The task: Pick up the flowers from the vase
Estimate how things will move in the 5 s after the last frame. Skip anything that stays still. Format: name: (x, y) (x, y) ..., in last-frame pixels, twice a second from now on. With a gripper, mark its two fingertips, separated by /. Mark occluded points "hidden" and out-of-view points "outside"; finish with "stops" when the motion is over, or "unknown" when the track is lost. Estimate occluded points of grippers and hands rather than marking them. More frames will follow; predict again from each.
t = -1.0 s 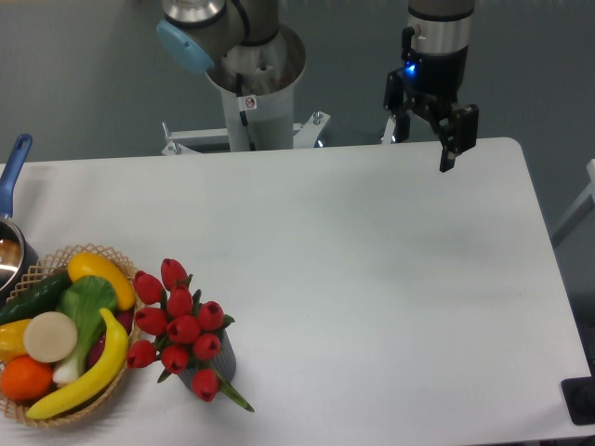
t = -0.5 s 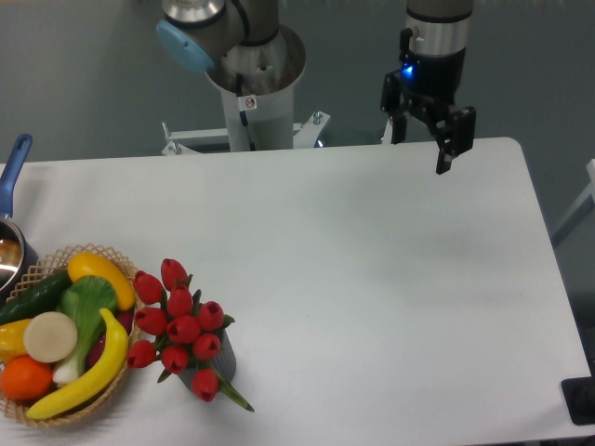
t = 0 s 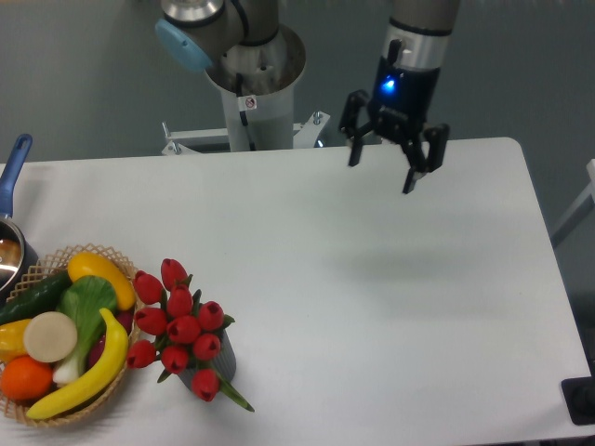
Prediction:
gripper: (406, 189)/(355, 165) (337, 234)/(286, 204) (284, 270)/(241, 234) (259, 295)/(216, 253) (257, 327)/(211, 284) (237, 333)/(195, 289) (216, 342)/(179, 297) (211, 345)/(174, 299) (208, 351)/(172, 306) (198, 346)/(176, 319) (191, 340)/(179, 325)

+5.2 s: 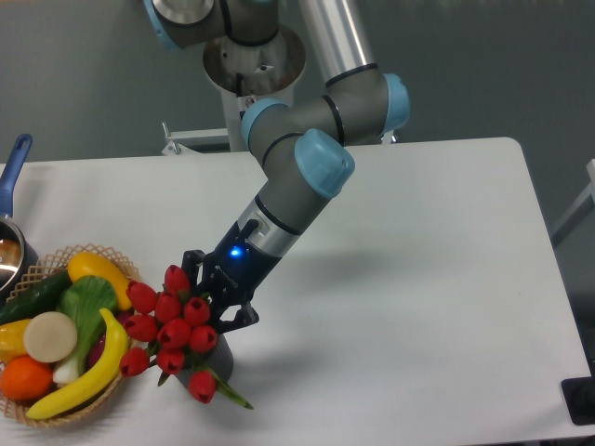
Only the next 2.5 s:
red tulip bouquet: (177, 335) (181, 319) (193, 297) (217, 278) (255, 265) (284, 255)
gripper: (192, 340)/(179, 324) (192, 330)/(179, 315) (201, 307)/(184, 290) (204, 300)/(184, 283) (244, 289)/(220, 272) (263, 282)/(238, 264)

